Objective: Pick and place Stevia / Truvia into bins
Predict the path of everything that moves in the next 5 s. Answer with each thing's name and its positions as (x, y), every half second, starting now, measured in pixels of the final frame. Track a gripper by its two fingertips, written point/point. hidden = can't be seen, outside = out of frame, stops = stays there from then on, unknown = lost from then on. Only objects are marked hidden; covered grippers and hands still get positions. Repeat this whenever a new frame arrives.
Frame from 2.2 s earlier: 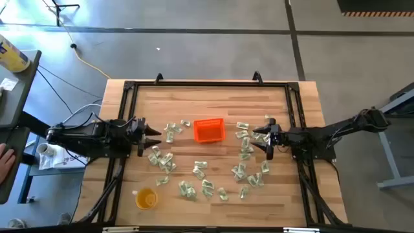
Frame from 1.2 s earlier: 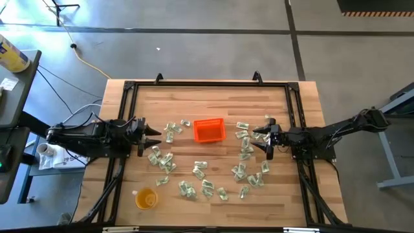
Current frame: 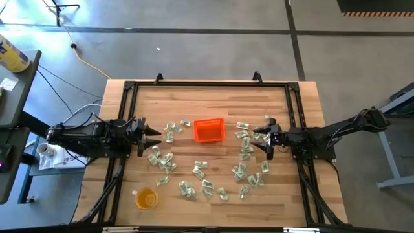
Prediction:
robot's left gripper: (161, 135)/(161, 142) (161, 135)/(161, 142) (162, 130)/(162, 135) (161, 127)/(162, 129) (161, 126)/(162, 127) stops
robot's right gripper: (250, 142)/(252, 131) (250, 142)/(252, 131) (250, 142)/(252, 131) (250, 142)/(252, 131) (250, 139)/(253, 128) (257, 117)/(262, 113) (269, 103)/(271, 103) (266, 105)/(268, 105) (265, 105)/(267, 105) (258, 110)/(260, 111) (254, 113)/(259, 113)

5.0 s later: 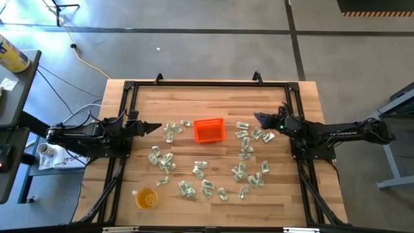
green and white sweetener packet: hidden hidden (270, 118) (270, 118) hidden hidden hidden hidden (202, 133) stops
robot's left gripper: (161, 125)/(162, 125) (160, 123)/(161, 122) (160, 123)/(161, 122) (160, 123)/(161, 123) (160, 123)/(161, 123) (160, 123)/(161, 123) (160, 123)/(161, 123) (160, 126)/(162, 125) (168, 122)/(171, 124) (182, 112)/(187, 118) (186, 117)/(188, 124)
robot's right gripper: (254, 113)/(259, 113) (263, 118)/(272, 114) (263, 117)/(272, 111) (268, 122)/(276, 116) (268, 120)/(270, 118) (248, 121)/(248, 121) (214, 121)/(214, 121) (207, 127)/(211, 122) (226, 111)/(232, 102) (239, 106)/(245, 96) (248, 113)/(255, 104)

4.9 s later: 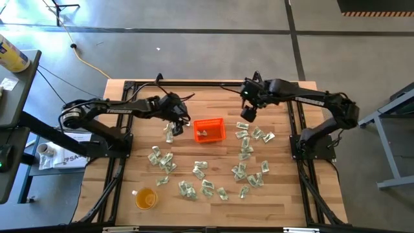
green and white sweetener packet: (185, 123) (185, 123) (185, 123) (185, 123) (185, 123) (196, 120) (207, 121) (213, 131) (217, 137) stops
green and white sweetener packet: (243, 126) (243, 126) (243, 126) (243, 126) (243, 126) (243, 126) (243, 126) (243, 126) (242, 125) (239, 125) (219, 120)
robot's left gripper: (187, 117)/(188, 124) (188, 115)/(189, 121) (186, 116)/(187, 125) (187, 119)/(188, 126) (186, 124)/(187, 126) (189, 117)/(190, 118) (204, 124)/(205, 127) (201, 129)/(202, 133) (190, 122)/(192, 127) (174, 124)/(176, 129) (162, 127)/(166, 131)
robot's right gripper: (247, 110)/(253, 101) (248, 119)/(255, 111) (247, 117)/(253, 109) (245, 116)/(253, 108) (246, 116)/(253, 108) (247, 115)/(254, 107) (252, 127)/(258, 120) (244, 125)/(249, 117) (240, 128)/(244, 120) (240, 126)/(240, 126) (217, 123)/(218, 121)

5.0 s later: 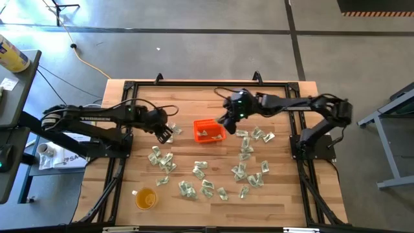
green and white sweetener packet: (219, 120) (211, 130) stops
green and white sweetener packet: (177, 129) (177, 129) (177, 129) (177, 129) (177, 129) (176, 129) (175, 129) (191, 121) (204, 118) (207, 134) (206, 135)
robot's left gripper: (162, 127)/(166, 131) (170, 123)/(172, 128) (176, 123)/(176, 128) (178, 118)/(180, 123) (180, 119)/(180, 131) (179, 122)/(179, 131) (175, 127)/(175, 133) (184, 120)/(184, 120) (207, 122)/(207, 123) (203, 127)/(204, 134) (188, 115)/(192, 123)
robot's right gripper: (217, 123)/(218, 121) (216, 125)/(220, 117) (233, 118)/(238, 108) (234, 115)/(240, 105) (235, 114)/(240, 103) (235, 114)/(239, 104) (235, 115)/(241, 105) (238, 113)/(244, 103) (250, 115)/(255, 105) (242, 134)/(245, 124) (239, 136)/(242, 126)

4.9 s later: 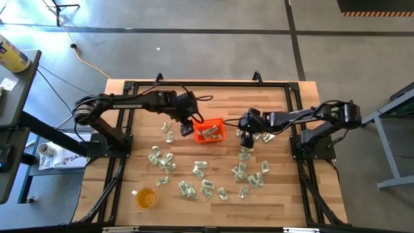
green and white sweetener packet: (242, 133) (242, 133) (241, 132) (227, 118) (219, 120) (214, 126) stops
green and white sweetener packet: (166, 126) (166, 126) (166, 126) (166, 126) hidden hidden hidden (166, 127) (175, 128) (190, 130) (206, 132)
robot's left gripper: (189, 116)/(193, 125) (187, 114)/(190, 121) (186, 116)/(189, 122) (179, 120)/(182, 127) (163, 119)/(168, 125) (155, 125)/(161, 129) (156, 122)/(163, 125) (164, 124)/(170, 126) (166, 125)/(169, 126) (190, 112)/(190, 112) (207, 129)/(210, 131)
robot's right gripper: (239, 135)/(242, 125) (238, 138)/(241, 129) (241, 135)/(243, 132) (224, 118)/(224, 118) (213, 131)/(214, 129) (214, 128)/(217, 121) (224, 114)/(229, 107) (228, 113)/(233, 107) (229, 114)/(234, 107) (235, 114)/(240, 107) (252, 130)/(256, 123)

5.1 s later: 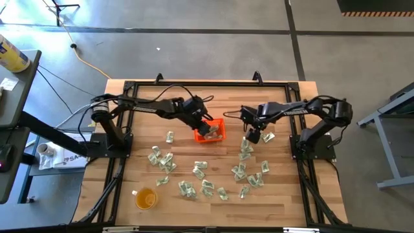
green and white sweetener packet: hidden hidden hidden (252, 135) (235, 134) (213, 129) stops
green and white sweetener packet: (245, 142) (245, 142) (245, 142) (244, 142) (237, 142) (231, 143) stops
green and white sweetener packet: (169, 137) (169, 137) (169, 137) (169, 137) (169, 137) (169, 137) (169, 137) (169, 137) (178, 135) (193, 133) (207, 130)
robot's left gripper: (206, 131)/(209, 133) (200, 121)/(203, 125) (195, 120)/(199, 124) (192, 121)/(196, 124) (190, 122)/(194, 125) (187, 123)/(191, 127) (175, 127)/(179, 131) (164, 132)/(170, 135) (164, 135)/(171, 137) (183, 124)/(184, 124) (210, 126)/(210, 128)
robot's right gripper: (253, 133)/(257, 126) (258, 133)/(260, 124) (253, 137)/(253, 128) (258, 139)/(259, 137) (234, 122)/(234, 122) (215, 126)/(215, 125) (230, 117)/(233, 110) (248, 118)/(254, 112) (245, 121)/(252, 115) (250, 115)/(257, 109) (270, 125)/(276, 118)

